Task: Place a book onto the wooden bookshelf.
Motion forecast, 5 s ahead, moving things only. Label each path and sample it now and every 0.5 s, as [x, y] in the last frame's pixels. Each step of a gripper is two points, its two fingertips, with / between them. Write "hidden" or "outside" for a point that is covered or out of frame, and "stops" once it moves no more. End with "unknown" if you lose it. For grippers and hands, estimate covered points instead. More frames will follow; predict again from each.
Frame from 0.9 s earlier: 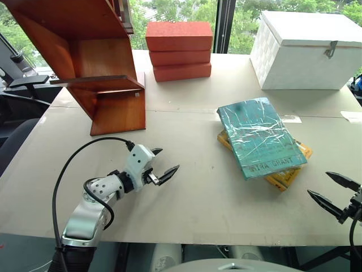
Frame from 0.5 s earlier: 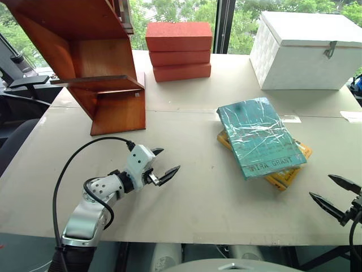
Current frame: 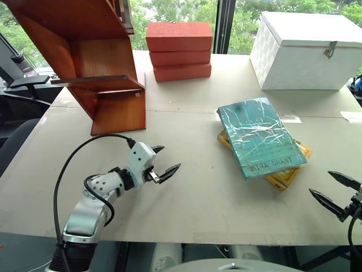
teal book: [259, 137] [259, 137] [257, 137] [250, 139] [246, 139] [239, 136] [238, 136] [238, 136] [242, 137] [241, 124] [205, 72]
yellow book: [264, 147] [264, 147] [263, 147] [255, 151] [252, 152] [252, 152] [252, 152] [252, 152] [256, 154] stops
left gripper: [165, 147]/[181, 164] [175, 129]/[183, 153] [176, 134]/[177, 162] [174, 131]/[176, 158] [173, 132]/[176, 160] [173, 134]/[176, 161] [172, 137]/[175, 163] [190, 140]/[201, 151] [221, 146]/[227, 143] [220, 133]/[222, 129] [183, 82]/[183, 75]
right gripper: [308, 189]/[328, 171] [318, 146]/[341, 141] [311, 144]/[314, 142] [289, 156]/[289, 153] [287, 139]/[290, 136] [269, 124]/[272, 121] [274, 123]/[278, 119] [303, 157]/[313, 137] [313, 175]/[329, 147] [313, 171]/[329, 141] [302, 132]/[315, 106]

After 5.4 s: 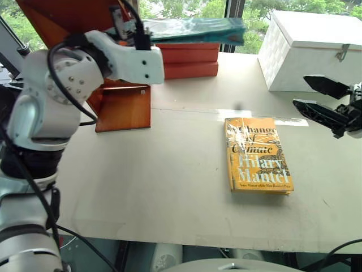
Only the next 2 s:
teal book: [176, 31] [122, 60] [106, 66] [105, 68] [105, 69]
left gripper: [153, 41]/[153, 33] [110, 61]/[110, 54] [94, 68]/[95, 58] [104, 84]/[122, 94] [132, 124]/[161, 141]
right gripper: [292, 101]/[303, 77] [284, 92]/[292, 70] [283, 94]/[292, 72] [287, 111]/[298, 92] [289, 146]/[303, 128]

